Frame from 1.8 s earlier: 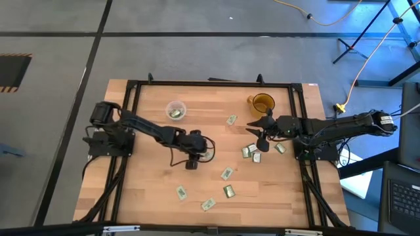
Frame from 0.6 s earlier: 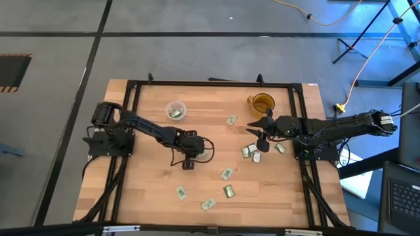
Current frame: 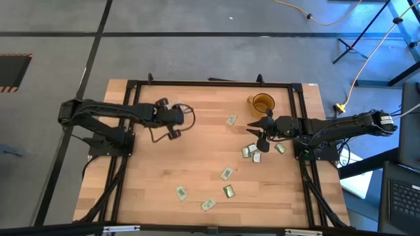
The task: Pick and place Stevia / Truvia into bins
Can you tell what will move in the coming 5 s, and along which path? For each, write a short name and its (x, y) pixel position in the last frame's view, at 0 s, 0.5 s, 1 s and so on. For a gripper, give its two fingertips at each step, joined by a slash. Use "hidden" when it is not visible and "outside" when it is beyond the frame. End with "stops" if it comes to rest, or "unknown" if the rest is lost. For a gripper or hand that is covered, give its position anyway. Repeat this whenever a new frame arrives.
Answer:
robot's left gripper: (176, 117)/(176, 117) (173, 115)/(173, 115) (172, 110)/(173, 112) (183, 104)/(184, 108) (182, 113)/(182, 116) (182, 118)/(182, 122) stops
robot's right gripper: (246, 130)/(247, 125) (246, 130)/(247, 125) (246, 130)/(247, 125) (245, 127)/(247, 123) (236, 114)/(238, 110) (232, 115)/(234, 112) (233, 116)/(236, 113) (230, 116)/(232, 113) (232, 119)/(233, 115) stops

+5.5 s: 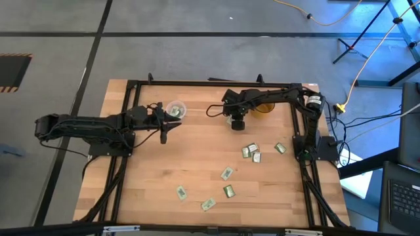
pale green sweetener packet: (232, 120) (231, 118) hidden hidden hidden (202, 123) (197, 120) (185, 114) (177, 113) hidden hidden
robot's left gripper: (181, 120)/(182, 123) (181, 120)/(182, 123) (182, 119)/(183, 123) (191, 119)/(193, 122) (201, 124)/(202, 127) (202, 124)/(202, 126) (201, 122)/(201, 122) (178, 112)/(178, 112) (174, 110)/(174, 110) (177, 111)/(177, 111) (177, 114)/(178, 115)
robot's right gripper: (234, 118)/(235, 117) (234, 117)/(234, 117) (229, 106)/(229, 106) (206, 116)/(206, 116) (204, 120)/(204, 120) (204, 119)/(204, 119) (207, 124)/(206, 120) (230, 130)/(231, 122) (237, 134)/(240, 126) (242, 136)/(245, 129) (242, 136)/(245, 129)

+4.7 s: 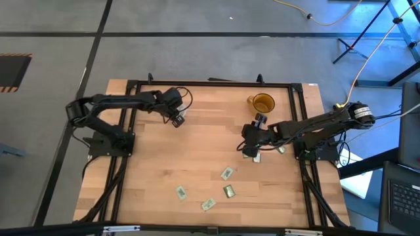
green and white sweetener packet: (280, 148) (280, 148) (280, 148) (280, 148) (280, 148) (280, 148) hidden hidden hidden (221, 140) (220, 142)
robot's left gripper: (178, 115)/(178, 115) (176, 112)/(177, 113) (178, 102)/(180, 104) (186, 111)/(186, 113) (186, 113)/(186, 115) (186, 113)/(186, 115) (186, 113)/(186, 115) (186, 113)/(186, 115) (191, 123)/(191, 125) (209, 133)/(207, 140) (218, 138)/(214, 145)
robot's right gripper: (242, 136)/(245, 129) (242, 136)/(245, 129) (256, 142)/(259, 135) (274, 141)/(280, 136) (276, 142)/(282, 137) (275, 150)/(280, 146) (276, 150)/(278, 148) (277, 148)/(278, 148) (230, 137)/(230, 137) (219, 145)/(219, 145) (218, 145)/(218, 145)

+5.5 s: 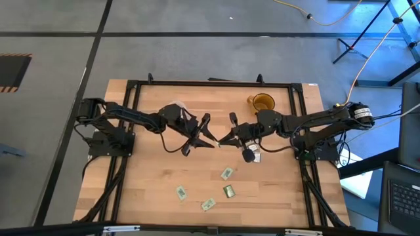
green and white sweetener packet: (219, 144) (216, 141) (216, 136) hidden hidden hidden hidden hidden (175, 111) stops
robot's left gripper: (218, 142)/(215, 147) (217, 142)/(217, 143) (214, 133)/(214, 133) (182, 107)/(182, 107) (175, 109)/(175, 109) (174, 110)/(175, 112) (177, 105)/(179, 108) (199, 130)/(199, 133) (200, 138)/(199, 141) stops
robot's right gripper: (218, 144)/(217, 143) (217, 142)/(217, 141) (230, 136)/(231, 129) (248, 133)/(251, 126) (247, 133)/(249, 126) (247, 133)/(249, 126) (247, 133)/(250, 126) (251, 146)/(253, 139) (254, 147)/(258, 142) (255, 151)/(258, 147) (257, 148)/(258, 147)

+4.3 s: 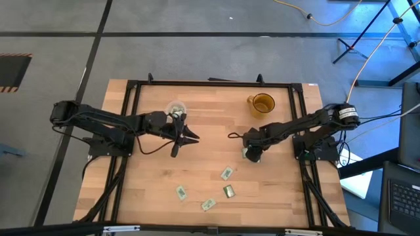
green and white sweetener packet: hidden hidden hidden hidden (224, 125) (224, 125) (224, 125) (222, 124) (216, 122) hidden hidden
robot's left gripper: (200, 138)/(199, 141) (200, 138)/(199, 141) (200, 136)/(200, 139) (201, 126)/(202, 129) (212, 123)/(213, 126) (221, 121)/(222, 125) (218, 119)/(220, 123) (219, 121)/(219, 123) (216, 122)/(216, 122) (183, 109)/(183, 109) (175, 107)/(175, 107)
robot's right gripper: (255, 151)/(259, 146) (257, 149)/(258, 148) (258, 143)/(258, 143) (237, 127)/(237, 127) (224, 123)/(224, 123) (225, 124)/(225, 124) (224, 124)/(224, 124) (222, 123)/(222, 123) (227, 126)/(228, 121) (243, 137)/(245, 130) (244, 143)/(246, 136)

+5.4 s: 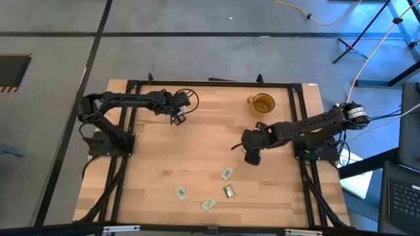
green and white sweetener packet: (257, 157) hidden hidden hidden hidden hidden (224, 125) (224, 124) (224, 123) hidden hidden
robot's left gripper: (174, 106)/(175, 108) (183, 105)/(186, 109) (199, 123)/(199, 126) (198, 126)/(198, 129) (198, 123)/(198, 127) (204, 122)/(204, 126) (219, 125)/(219, 130) (224, 122)/(224, 127) (224, 123)/(224, 123) (203, 116)/(203, 116) (178, 107)/(179, 107)
robot's right gripper: (247, 148)/(249, 141) (259, 157)/(262, 150) (257, 158)/(261, 153) (259, 156)/(260, 153) (259, 155)/(259, 155) (232, 132)/(232, 132) (225, 123)/(225, 123) (225, 122)/(225, 122) (225, 123)/(225, 122) (242, 129)/(246, 121) (244, 132)/(248, 124)

